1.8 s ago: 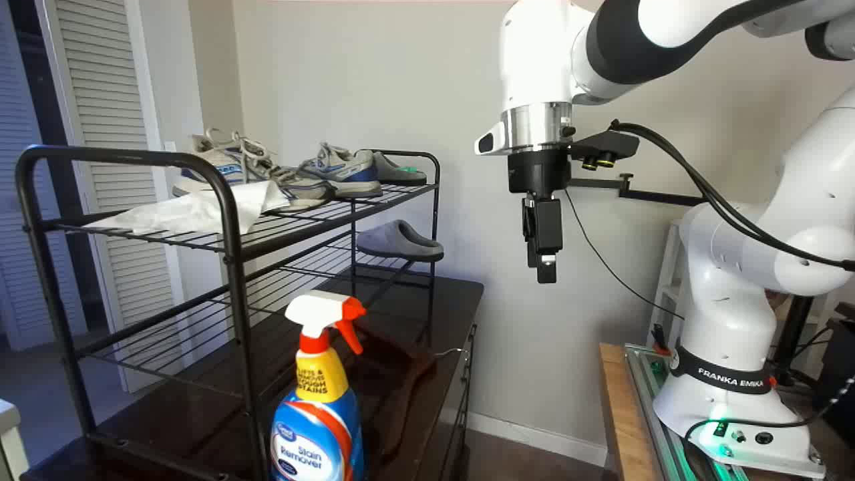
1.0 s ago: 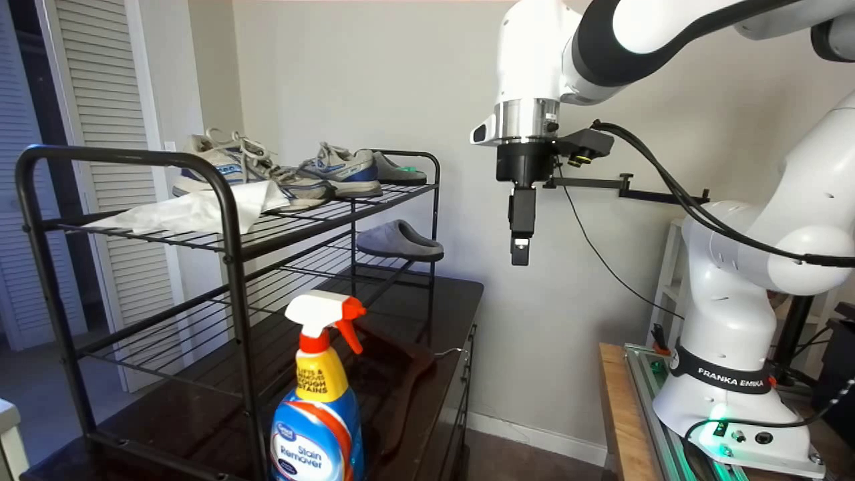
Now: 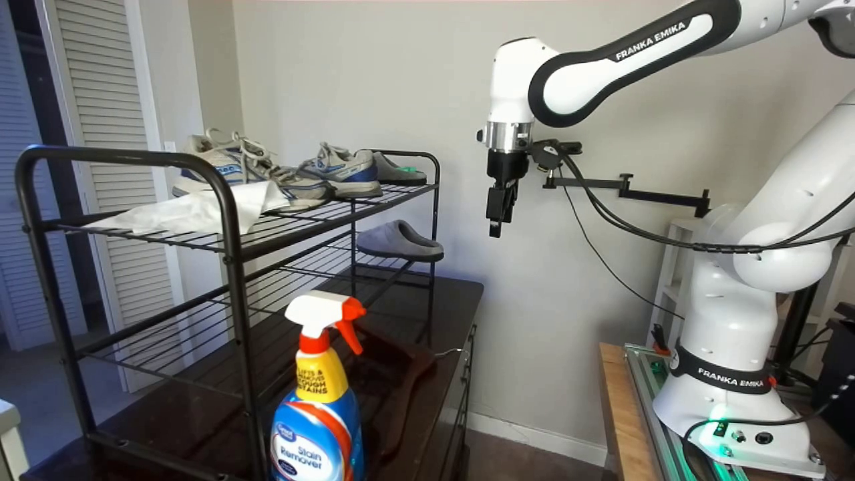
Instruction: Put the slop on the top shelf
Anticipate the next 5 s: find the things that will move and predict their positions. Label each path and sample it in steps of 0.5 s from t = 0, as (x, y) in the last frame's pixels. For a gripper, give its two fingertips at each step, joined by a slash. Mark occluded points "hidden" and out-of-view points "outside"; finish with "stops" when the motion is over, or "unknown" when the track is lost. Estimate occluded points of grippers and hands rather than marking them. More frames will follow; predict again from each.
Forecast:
gripper: (505, 222)/(494, 236) (499, 219)/(490, 227) (495, 216)/(493, 221) (484, 214)/(482, 220) (461, 225)/(454, 228) (446, 231)/(434, 231) (445, 239)/(432, 240) (439, 229)/(426, 229) (433, 231)/(420, 230) (416, 237)/(401, 236) (402, 244)/(394, 245)

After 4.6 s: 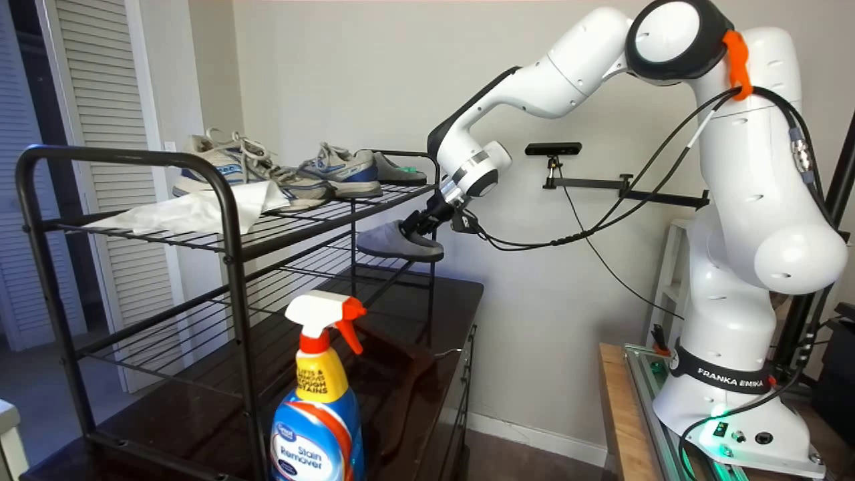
gray slipper: (399, 242) (407, 240) (414, 239) (429, 240) (476, 253) (501, 253) (510, 216) (500, 180) (490, 145) (475, 115) (466, 114)
gripper: (412, 240)/(399, 240) (400, 244)/(394, 244) (403, 245)/(402, 244) (427, 246)/(426, 245) (471, 256)/(470, 256) (497, 257)/(497, 258) (514, 219)/(513, 219) (529, 174)/(527, 174) (516, 159)/(515, 159) (469, 127)/(468, 126) (465, 127)/(464, 126)

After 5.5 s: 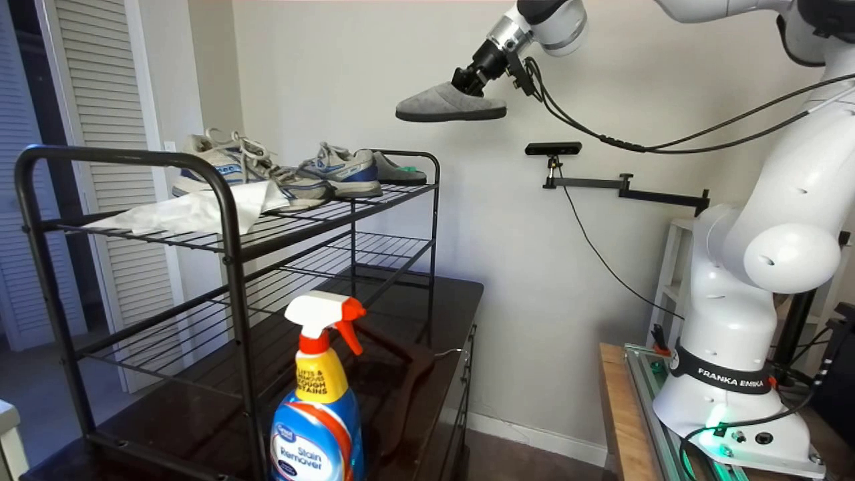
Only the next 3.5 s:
gray slipper: (449, 104) (413, 103) (390, 111) (382, 114) (377, 131) (373, 146) (369, 159) (365, 172)
gripper: (446, 115)/(445, 115) (411, 113)/(411, 112) (387, 120)/(386, 119) (384, 122)/(383, 122) (379, 143)/(378, 143) (365, 161)/(364, 160) (366, 176)/(364, 175) (371, 182)/(362, 178)

